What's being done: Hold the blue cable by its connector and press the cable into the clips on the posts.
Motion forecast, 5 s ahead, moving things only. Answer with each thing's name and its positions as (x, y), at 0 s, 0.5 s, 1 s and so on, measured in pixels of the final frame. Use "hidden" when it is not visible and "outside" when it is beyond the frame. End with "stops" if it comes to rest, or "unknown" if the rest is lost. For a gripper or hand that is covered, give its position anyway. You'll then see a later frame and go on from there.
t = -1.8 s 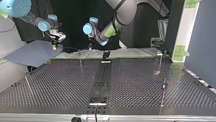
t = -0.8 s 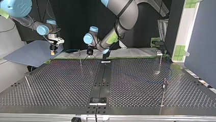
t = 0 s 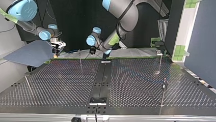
blue cable: (119, 66) (117, 71) (119, 66) (119, 65) (118, 68) (119, 66) (119, 65) stops
robot's left gripper: (92, 56) (91, 60) (92, 61) (92, 63) (92, 60) (90, 55) (84, 51) (81, 49) (80, 49) (80, 48) (78, 50)
robot's right gripper: (57, 56) (56, 59) (55, 62) (56, 62) (56, 62) (56, 62) (57, 62) stops

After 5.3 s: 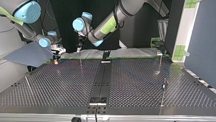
robot's left gripper: (79, 50) (83, 54) (85, 57) (85, 55) (88, 54) (99, 54) (114, 51) (119, 41) (124, 32) (127, 24) (127, 24)
robot's right gripper: (58, 62) (60, 62) (60, 62) (61, 62) (62, 62) (62, 62) (63, 62) (61, 62) (59, 63) (57, 67) (57, 67)

